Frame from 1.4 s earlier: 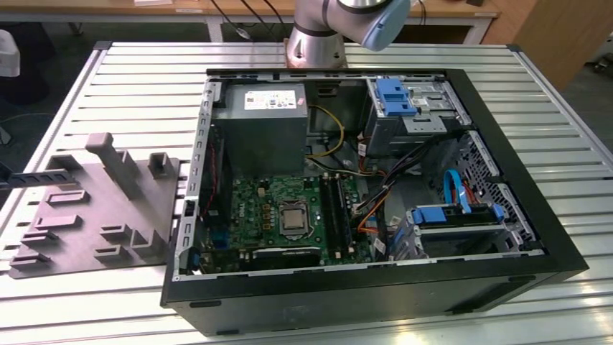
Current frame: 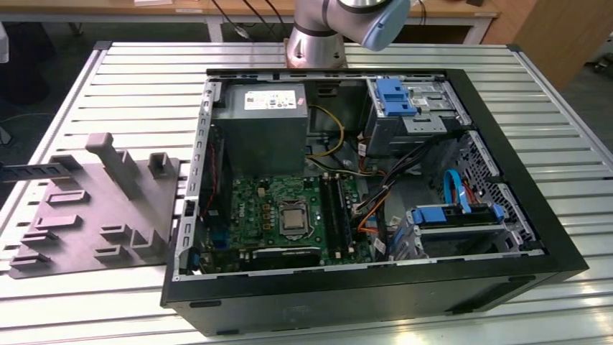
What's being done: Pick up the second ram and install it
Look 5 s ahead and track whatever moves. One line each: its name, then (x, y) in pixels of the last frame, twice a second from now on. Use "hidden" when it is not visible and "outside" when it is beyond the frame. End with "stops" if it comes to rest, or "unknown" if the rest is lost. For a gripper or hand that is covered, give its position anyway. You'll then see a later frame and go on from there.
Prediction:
RAM stick: (33, 172) (29, 169) (26, 166) (22, 163) (19, 160) (16, 155) (13, 150) (10, 144) (8, 140) stops

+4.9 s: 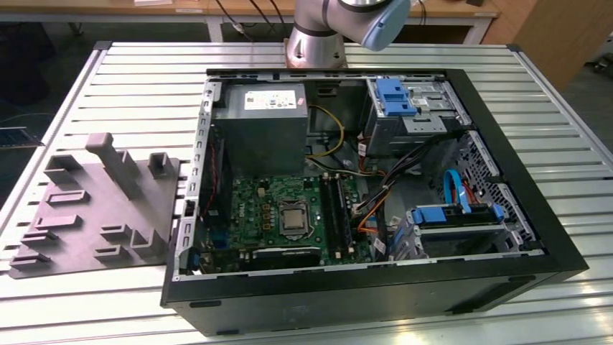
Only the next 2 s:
RAM stick: (7, 138) (4, 130) (2, 124) stops

